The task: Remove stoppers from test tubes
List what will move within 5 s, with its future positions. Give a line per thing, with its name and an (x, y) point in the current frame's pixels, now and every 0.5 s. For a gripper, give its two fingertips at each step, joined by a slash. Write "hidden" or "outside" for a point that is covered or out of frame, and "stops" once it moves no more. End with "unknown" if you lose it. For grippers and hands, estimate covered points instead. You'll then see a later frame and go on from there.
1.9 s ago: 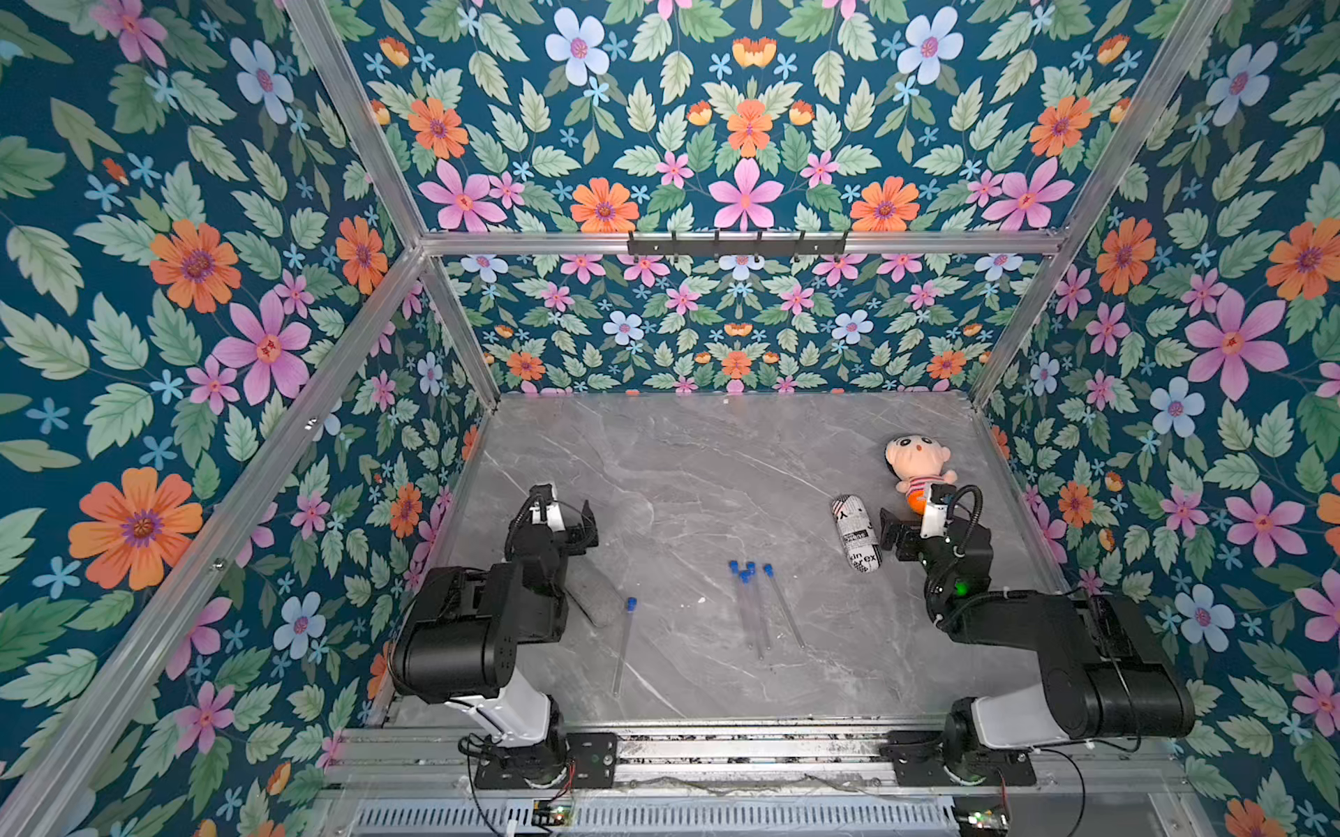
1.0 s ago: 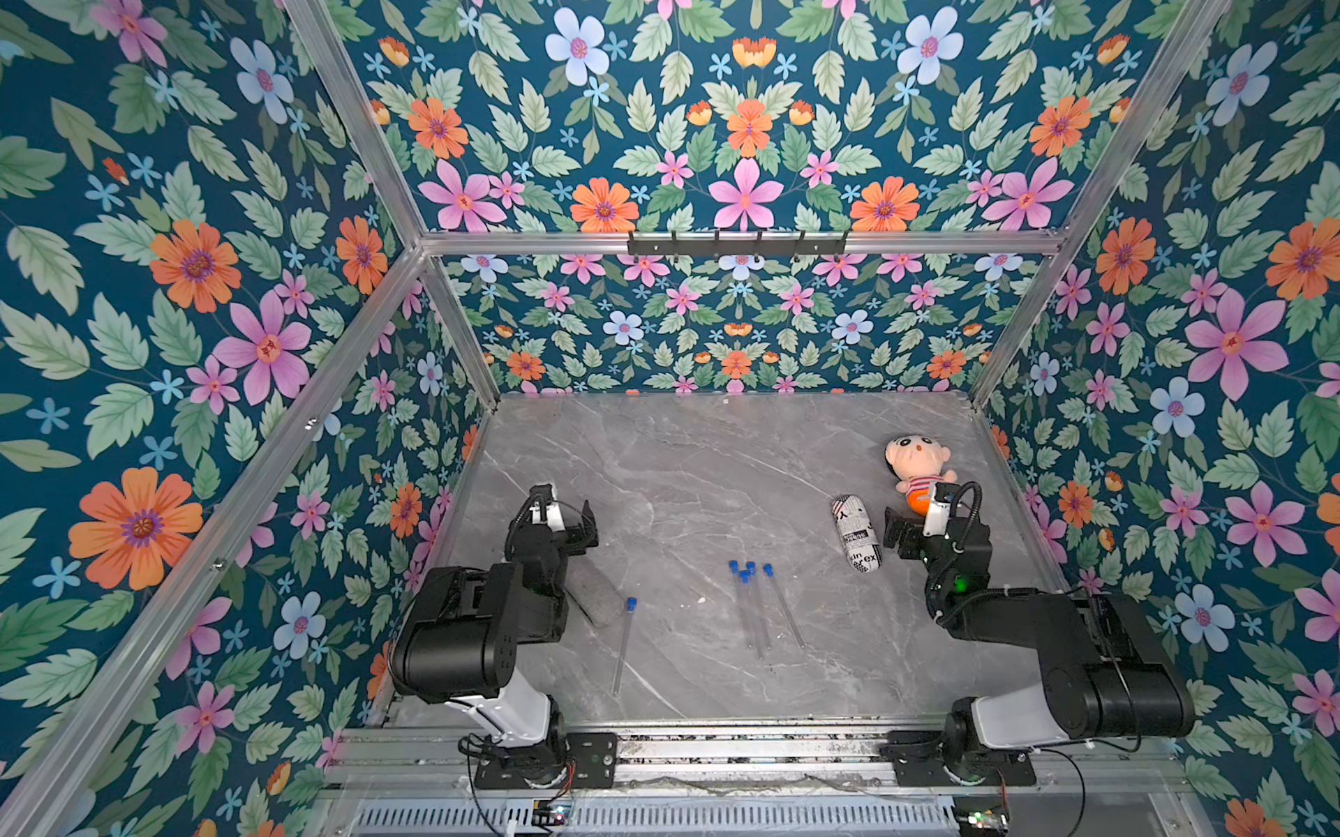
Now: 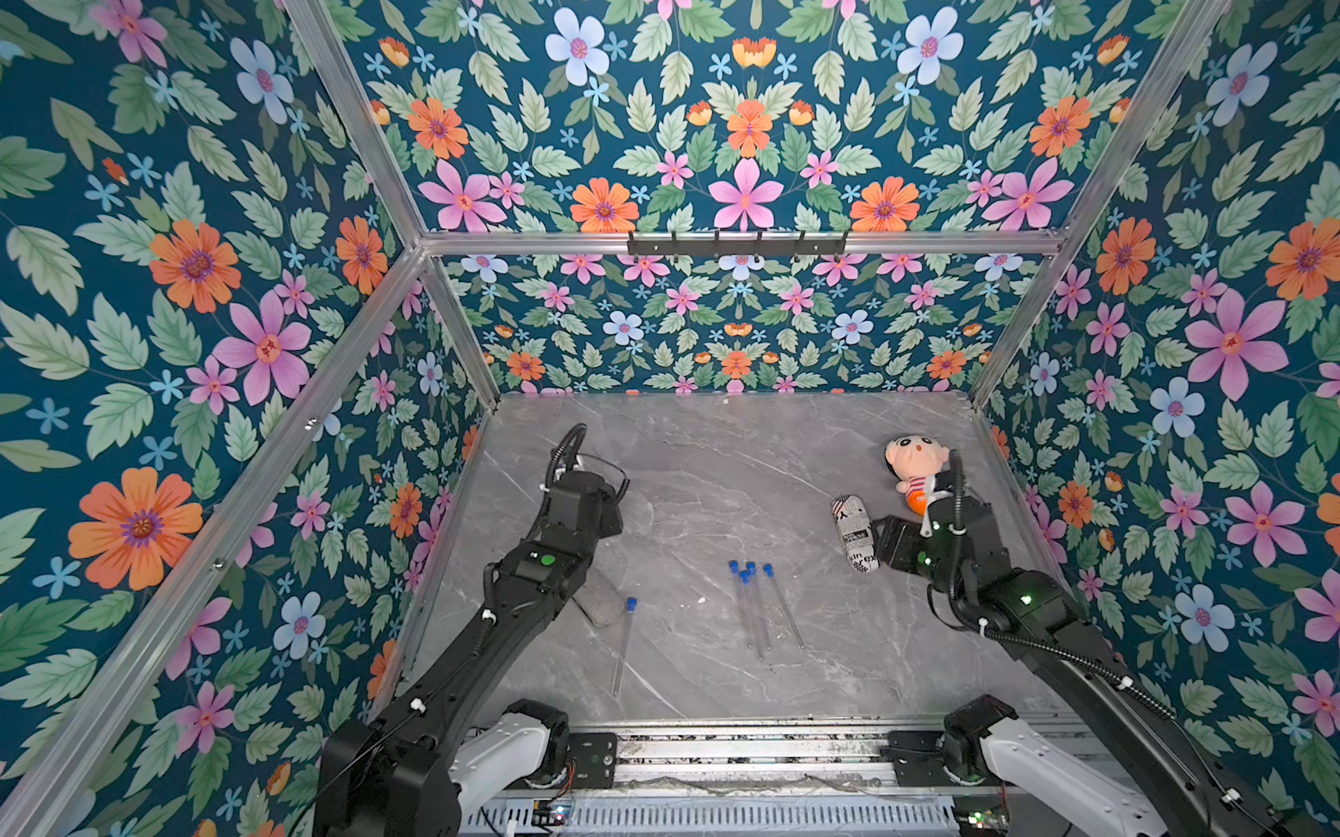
clear test tube: (624, 649) (624, 649) (624, 649) (624, 649) (624, 649) (644, 621) (677, 593) (711, 577) (733, 568) stops
blue stopper: (630, 603) hidden hidden hidden hidden hidden hidden hidden (750, 523) stops
robot's left gripper: (577, 499)/(609, 492) (592, 585)/(614, 578) (611, 628)/(629, 623) (615, 643)/(631, 638) (620, 638)/(628, 636) (640, 614)/(647, 612) (682, 564)/(689, 565) (723, 557)/(729, 559) (738, 557)/(744, 560) stops
robot's right gripper: (875, 523)/(914, 533) (845, 578)/(875, 586) (833, 578)/(861, 586) (831, 578)/(860, 585) (831, 579)/(859, 586) (835, 573)/(864, 580) (815, 552)/(843, 559) (769, 516)/(786, 525) (748, 508)/(762, 514) (741, 512)/(752, 517) (741, 513)/(747, 516)

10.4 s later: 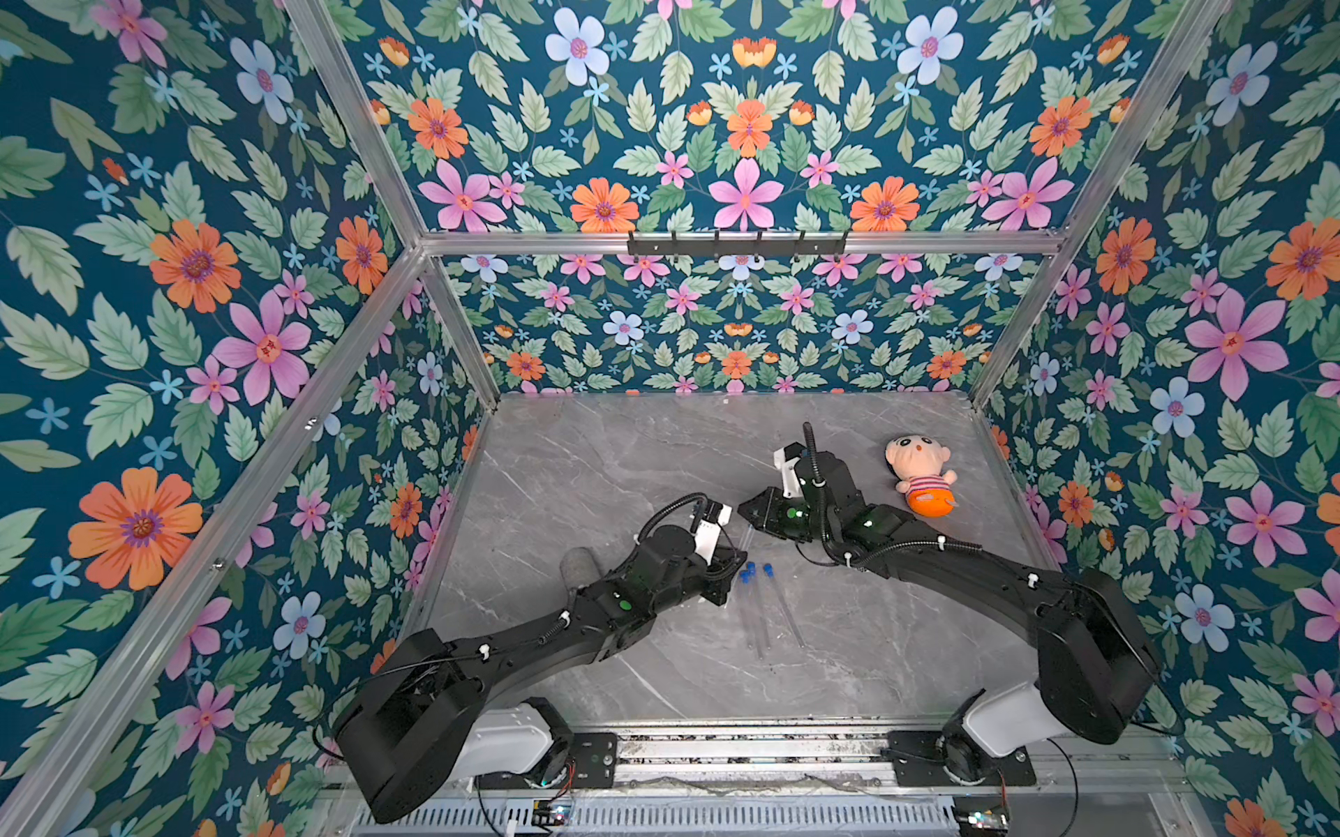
clear test tube: (735, 565) (735, 563) (729, 565) (690, 568) (672, 571) (670, 573) (670, 573) (670, 573) (670, 573) hidden hidden
robot's left gripper: (736, 552)/(743, 555) (737, 549)/(743, 552) (730, 555)/(736, 558) (685, 553)/(691, 553) (670, 561)/(679, 561) (662, 559)/(680, 559) (663, 551)/(681, 551) (662, 543)/(680, 544) (659, 542)/(677, 543) (673, 565)/(690, 567) (710, 603)/(727, 605)
robot's right gripper: (741, 507)/(746, 509) (743, 503)/(748, 504) (750, 493)/(755, 495) (777, 493)/(783, 494) (777, 508)/(782, 509) (780, 508)/(785, 509) (784, 511)/(792, 512) (782, 507)/(797, 511) (783, 469)/(804, 475) (816, 508)/(839, 513) (838, 556)/(860, 561)

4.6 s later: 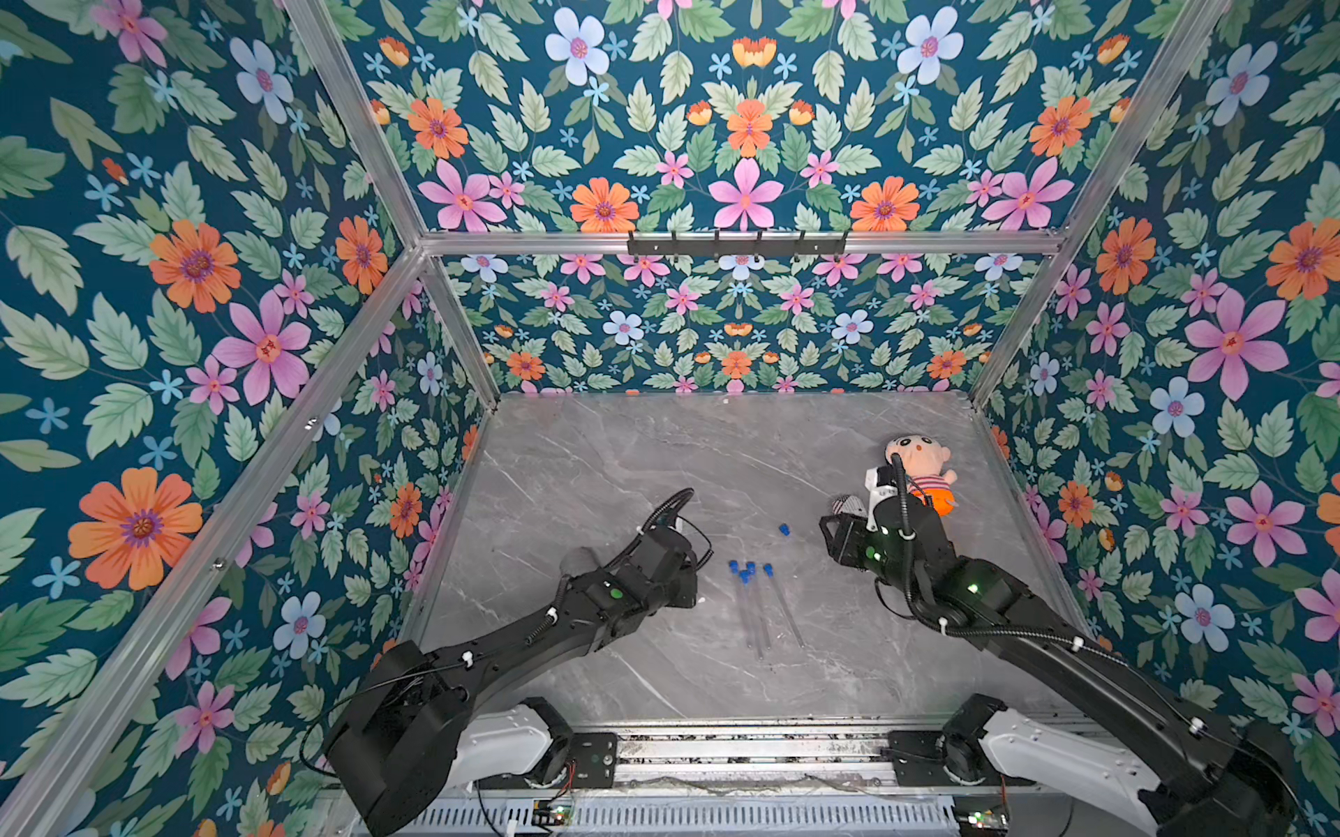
clear test tube: (741, 605) hidden hidden hidden hidden hidden hidden hidden hidden hidden (742, 571)
blue stopper: (733, 565) hidden hidden hidden hidden hidden hidden hidden hidden (733, 539) (763, 530)
robot's left gripper: (677, 573)/(694, 574) (714, 604)/(731, 605) (730, 599)/(747, 601) (730, 603)/(745, 605) (731, 606)/(745, 607) (728, 606)/(739, 608) (712, 606)/(724, 609) (709, 607)/(720, 609) (711, 606)/(718, 607) (716, 577)/(723, 579) (745, 566)/(751, 570)
robot's right gripper: (822, 520)/(843, 525) (839, 556)/(860, 561) (837, 557)/(859, 562) (839, 558)/(859, 562) (840, 558)/(860, 562) (842, 558)/(861, 562) (840, 559)/(859, 563) (835, 556)/(854, 560) (834, 555)/(853, 558) (847, 541)/(860, 544) (796, 514)/(816, 518)

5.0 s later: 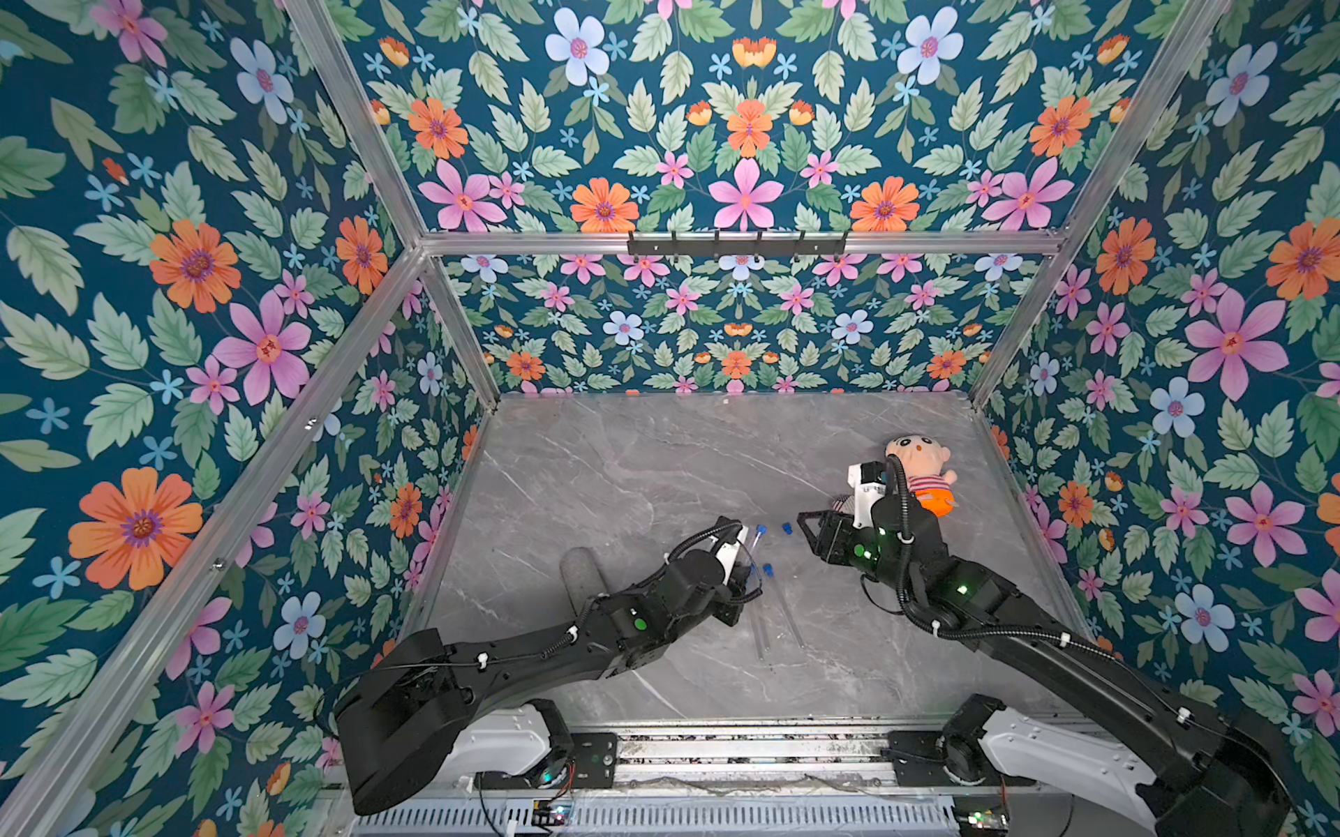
robot's left gripper: (742, 566)/(749, 570) (760, 566)/(766, 571) (761, 566)/(768, 571) (761, 563)/(768, 568) (761, 563)/(768, 567) (761, 564)/(768, 568) (755, 563)/(762, 568) (756, 563)/(763, 568) (752, 565)/(759, 570) (698, 534)/(706, 536) (639, 547)/(646, 547)
robot's right gripper: (800, 517)/(820, 520) (769, 502)/(788, 509) (761, 507)/(776, 514) (762, 510)/(772, 514) (764, 511)/(770, 514) (764, 512)/(768, 514) (762, 510)/(767, 512) (767, 511)/(772, 512) (782, 501)/(786, 503) (821, 509)/(825, 511) (823, 532)/(828, 534)

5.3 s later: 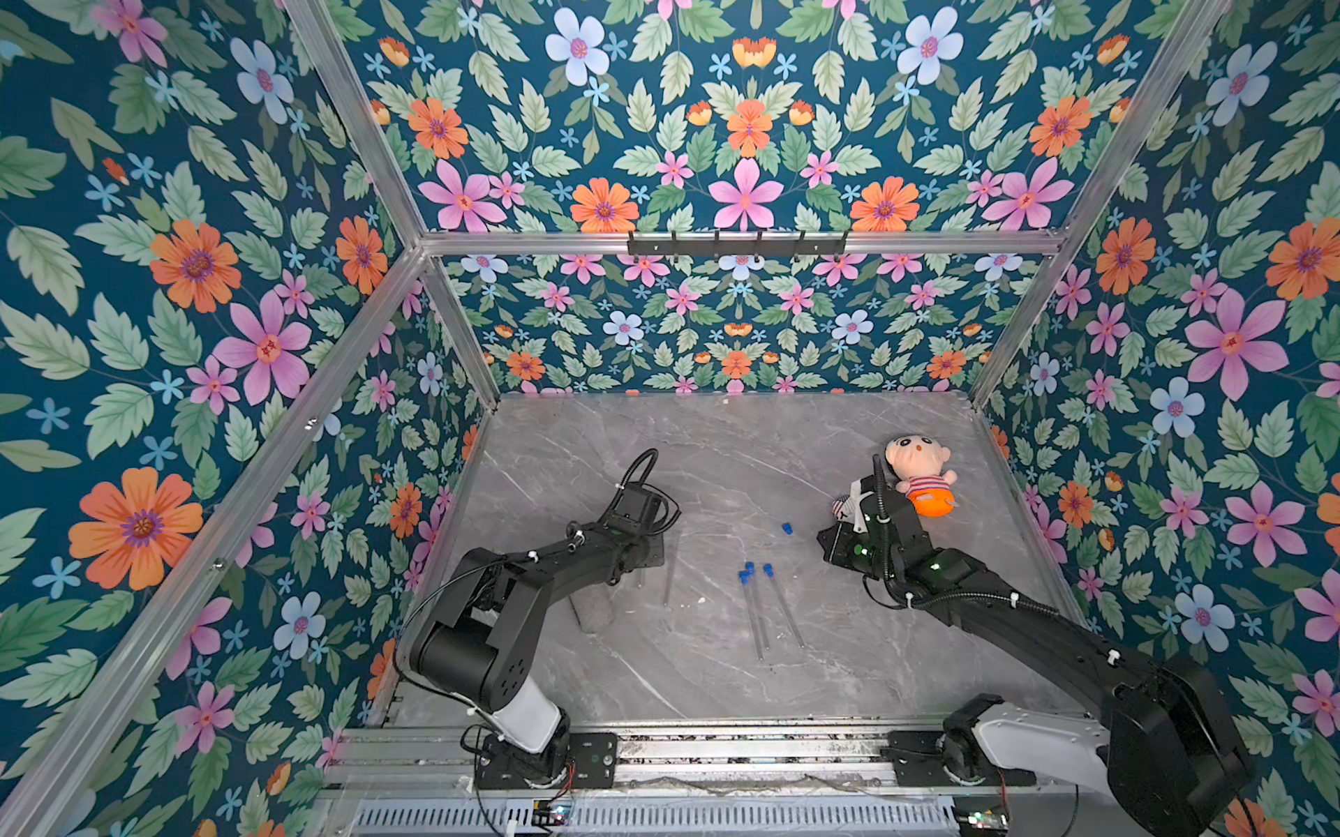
robot's left gripper: (639, 547)/(647, 547) (637, 545)/(649, 544) (635, 523)/(651, 522) (630, 508)/(647, 507) (633, 515)/(650, 514) (635, 514)/(652, 513) (634, 513)/(652, 513) (631, 513)/(648, 512) (651, 522)/(668, 523) (709, 555)/(726, 558) (733, 585)/(750, 587)
robot's right gripper: (820, 536)/(825, 537) (816, 537)/(820, 538) (811, 525)/(816, 526) (796, 516)/(801, 517) (801, 514)/(806, 515) (796, 506)/(808, 509) (796, 505)/(810, 508) (797, 478)/(814, 482) (829, 486)/(847, 490) (839, 544)/(856, 547) (832, 561)/(848, 564)

